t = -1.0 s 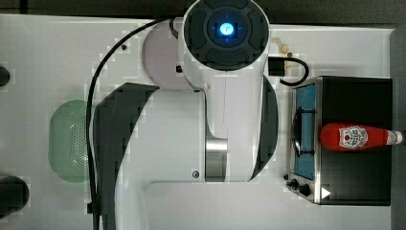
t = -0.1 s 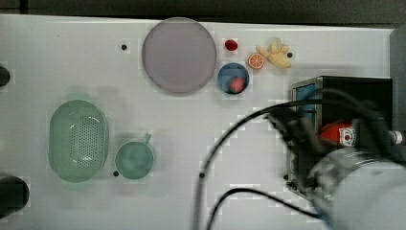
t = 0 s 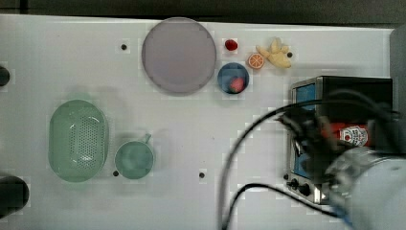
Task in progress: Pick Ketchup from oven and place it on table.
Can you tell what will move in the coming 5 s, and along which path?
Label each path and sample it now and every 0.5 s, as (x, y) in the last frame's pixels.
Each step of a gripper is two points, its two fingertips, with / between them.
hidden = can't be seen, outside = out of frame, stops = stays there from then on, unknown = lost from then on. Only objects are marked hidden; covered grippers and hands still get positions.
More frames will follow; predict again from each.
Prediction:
red ketchup bottle: (357, 137) (357, 137) (357, 137) (357, 137) (357, 137) hidden (367, 126) (320, 68) hidden hidden hidden
gripper: (312, 167)/(291, 123) (356, 165)/(348, 126) (374, 159)/(371, 123) (357, 156)/(356, 124) (343, 157)/(343, 127) (347, 149)/(347, 126) (357, 146)/(352, 117) (310, 104)/(296, 75) (223, 102)/(203, 81) (220, 128)/(205, 111) (228, 140)/(216, 125)

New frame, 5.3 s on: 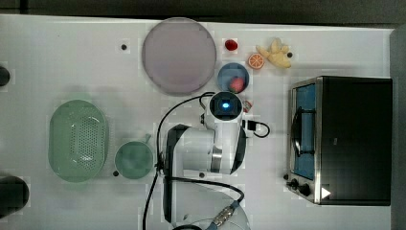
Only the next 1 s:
gripper: (225, 145)/(211, 128) (219, 131)/(200, 111) (223, 93)/(196, 65)

